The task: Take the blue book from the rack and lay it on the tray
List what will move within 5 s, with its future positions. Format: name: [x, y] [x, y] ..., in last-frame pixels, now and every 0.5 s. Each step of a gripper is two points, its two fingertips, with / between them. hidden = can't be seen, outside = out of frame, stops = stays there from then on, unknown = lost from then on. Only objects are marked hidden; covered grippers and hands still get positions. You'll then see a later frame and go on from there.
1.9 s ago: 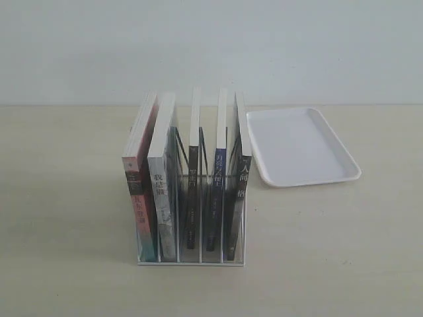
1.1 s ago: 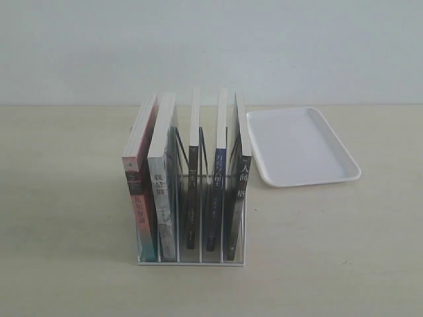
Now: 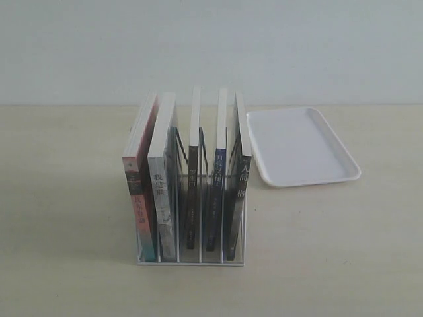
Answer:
grey-white book: [165, 173] [165, 173] [165, 173] [165, 173] [165, 173] [165, 173] [165, 173] [164, 171] [171, 160] [177, 148] [178, 145]
robot's right gripper: outside outside [201, 21]/[201, 21] [150, 58]/[150, 58] [117, 94]/[149, 94] [127, 90]/[158, 94] [134, 122]/[164, 126] [141, 120]/[170, 123] [148, 144]/[174, 145] [159, 99]/[177, 101] [159, 98]/[177, 100]

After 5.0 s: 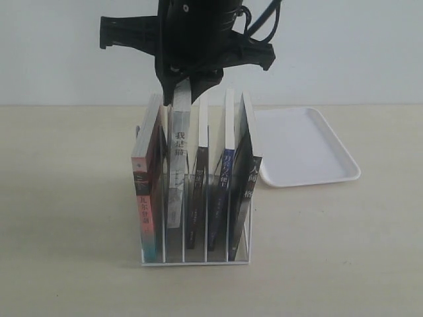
grey-white book: [178, 145] [181, 143] [178, 160] [172, 165] [170, 168] stops
robot's right gripper: [159, 98]/[177, 100] [162, 97]/[180, 99] [162, 120]/[178, 120] [153, 112]/[184, 112] outside outside [284, 122]/[285, 122] [239, 107]/[266, 114] [237, 129]/[256, 133] [231, 132]/[258, 137] [228, 151]/[259, 156]

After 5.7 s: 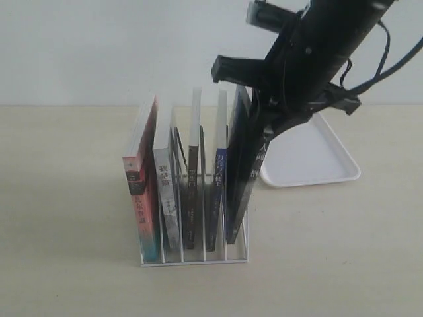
black book with white lettering: [245, 158] [246, 135] [246, 135] [243, 147] [241, 155] [239, 164] [240, 168] stops
robot's right gripper: [239, 136]/[248, 137] [242, 111]/[252, 113] [242, 111]/[252, 113] [239, 122]/[249, 124] [231, 117]/[256, 122] [225, 67]/[252, 73] [130, 87]/[130, 87] [153, 42]/[156, 42] [196, 82]/[198, 82] [203, 90]/[206, 90] [182, 93]/[215, 93]

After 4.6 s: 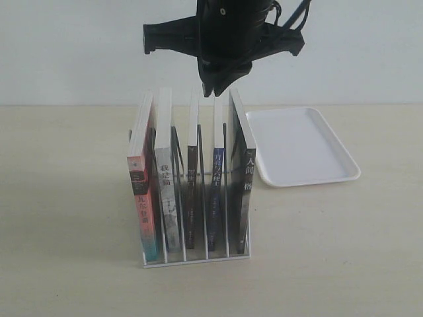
blue book: [217, 166] [217, 166] [217, 166] [217, 167] [220, 168] [221, 162] [222, 129] [222, 96] [234, 51] hidden [393, 8]
robot's right gripper: [200, 91]/[206, 91] [182, 93]/[215, 93] [193, 127]/[225, 126] [198, 141]/[230, 139] [210, 147]/[219, 146] [209, 142]/[218, 142] [219, 48]/[230, 50] [219, 48]/[230, 49] outside outside outside

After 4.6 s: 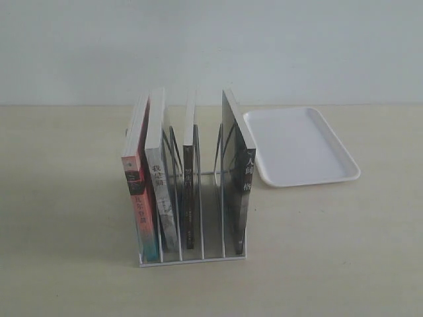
blue book: hidden [393, 8] [368, 14] [342, 44] [315, 73] [294, 96] [282, 107] [285, 108] [295, 122] [297, 144] [297, 144]
robot's right gripper: outside outside outside [375, 35]/[378, 25] [349, 59]/[349, 49] [313, 101]/[313, 93] [302, 109]/[302, 102] [314, 101]/[317, 80] [319, 114]/[324, 94] [326, 106]/[327, 106] [332, 103]/[332, 103]

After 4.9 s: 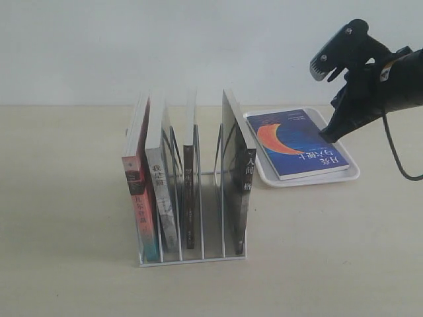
robot's right gripper: [332, 103]/[332, 103] [332, 103]/[332, 103] [332, 103]/[332, 103] [332, 103]/[332, 103] [332, 103]/[332, 103] [348, 57]/[349, 57] outside outside outside outside outside

